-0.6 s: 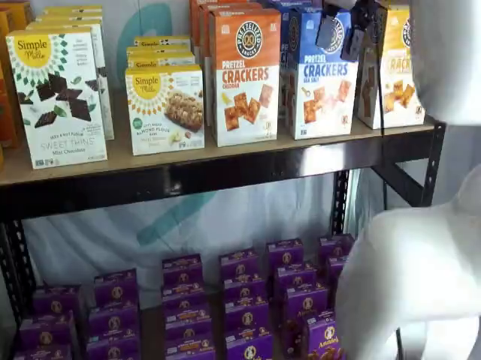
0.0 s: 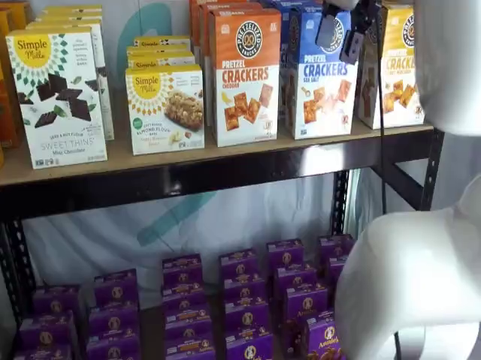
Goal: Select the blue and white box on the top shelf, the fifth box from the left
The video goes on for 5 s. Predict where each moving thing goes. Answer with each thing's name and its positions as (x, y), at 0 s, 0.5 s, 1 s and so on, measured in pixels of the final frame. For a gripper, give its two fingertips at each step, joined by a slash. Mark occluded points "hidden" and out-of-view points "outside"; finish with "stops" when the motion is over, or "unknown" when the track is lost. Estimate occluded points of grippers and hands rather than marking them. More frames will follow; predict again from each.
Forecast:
black two-finger gripper: (323, 46)/(348, 62) (323, 36)/(341, 48) (324, 27)/(334, 35) (323, 22)/(329, 27) (321, 24)/(326, 30) (320, 22)/(325, 31) (319, 22)/(326, 32) (318, 22)/(328, 36) (317, 23)/(331, 40) stops

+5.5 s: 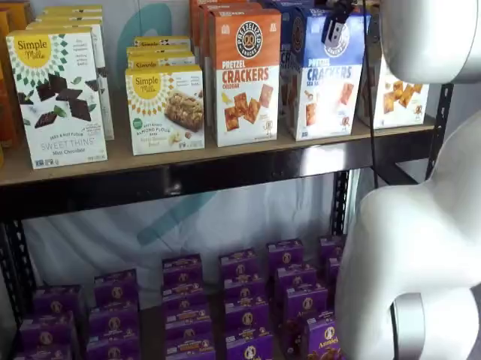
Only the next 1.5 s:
blue and white pretzel cracker box: (327, 74) (328, 73) (332, 75) (337, 80)
black two-finger gripper: (316, 25)/(331, 44) (317, 25)/(333, 44) (321, 26)/(337, 45) (325, 29)/(342, 49)

